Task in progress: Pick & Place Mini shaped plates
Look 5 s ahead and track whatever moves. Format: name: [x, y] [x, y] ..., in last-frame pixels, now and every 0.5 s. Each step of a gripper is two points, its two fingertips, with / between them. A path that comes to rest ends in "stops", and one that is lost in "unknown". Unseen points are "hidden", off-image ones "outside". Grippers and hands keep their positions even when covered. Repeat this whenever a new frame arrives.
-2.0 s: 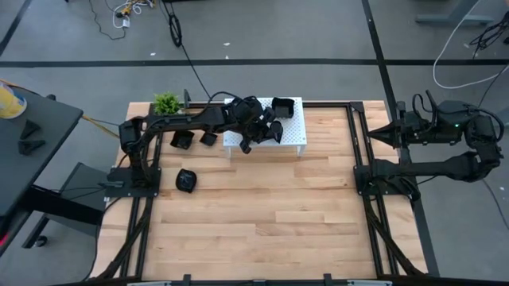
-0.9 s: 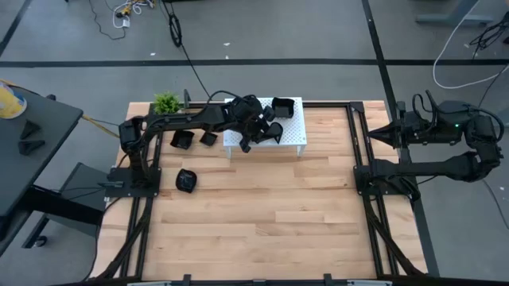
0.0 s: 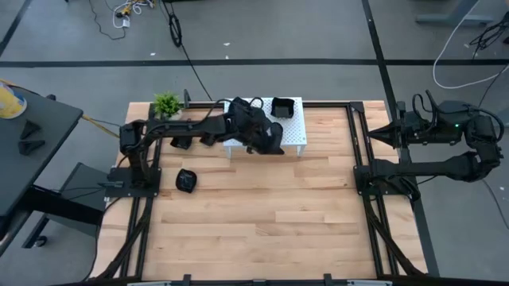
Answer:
robot's left gripper: [283, 152]/[285, 152] [271, 168]/[271, 170] [248, 186]/[249, 188] [221, 199]/[222, 201] [202, 201]/[202, 203] [192, 192]/[193, 194] [185, 178]/[185, 181] [196, 167]/[195, 170] [192, 169]/[190, 171] [187, 168]/[183, 171] [195, 163]/[186, 171]

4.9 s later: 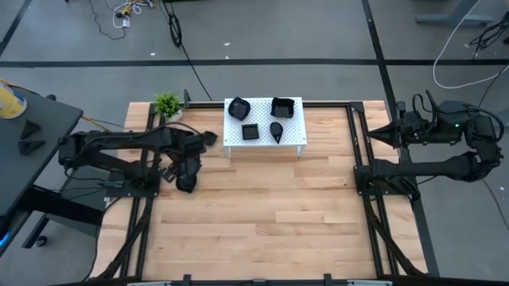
black rounded mini bowl: [186, 180] [186, 180] [186, 180] [186, 180] [186, 180] [186, 181] [185, 182] [184, 183] [186, 181] [196, 174] [211, 163]
robot's left gripper: [195, 162]/[187, 171] [197, 167]/[189, 174] [192, 168]/[185, 174] [193, 167]/[187, 174] [192, 167]/[186, 174] [191, 169]/[185, 176] [189, 171]/[187, 174] [188, 172]/[188, 173] [189, 171]/[189, 171] [196, 164]/[196, 164] [204, 156]/[204, 156]

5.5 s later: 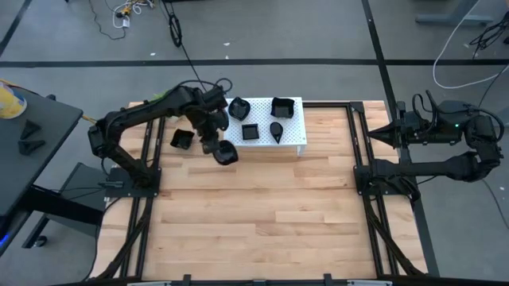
black rounded mini bowl: [225, 153] [235, 126] [246, 100] [250, 88] [245, 94] [243, 102] [239, 105] stops
robot's left gripper: [219, 143]/[219, 143] [233, 131]/[233, 131] [241, 105]/[241, 105] [246, 100]/[246, 100] [242, 105]/[242, 105] [239, 112]/[239, 112] [235, 113]/[235, 113] [236, 113]/[236, 113] [236, 115]/[237, 113] [237, 117]/[238, 115] [240, 113]/[242, 113]

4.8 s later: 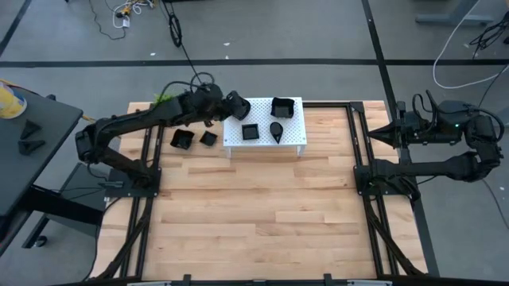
robot's left gripper: [238, 108]/[240, 106] [238, 126]/[240, 127] [229, 153]/[231, 154] [204, 157]/[206, 157] [192, 150]/[195, 151] [197, 145]/[202, 146] [195, 140]/[200, 139] [195, 132]/[197, 136] [207, 126]/[209, 130] stops

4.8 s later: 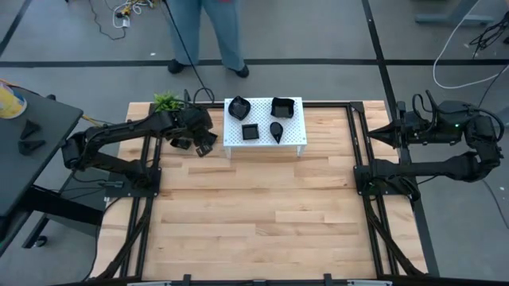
robot's left gripper: [206, 131]/[208, 135] [204, 130]/[207, 134] [204, 129]/[206, 134] [204, 131]/[207, 135] [204, 130]/[207, 134] [203, 134]/[205, 138] [197, 138]/[199, 142] [202, 137]/[204, 142] [211, 138]/[213, 143] [202, 148]/[204, 153] [205, 144]/[205, 149]

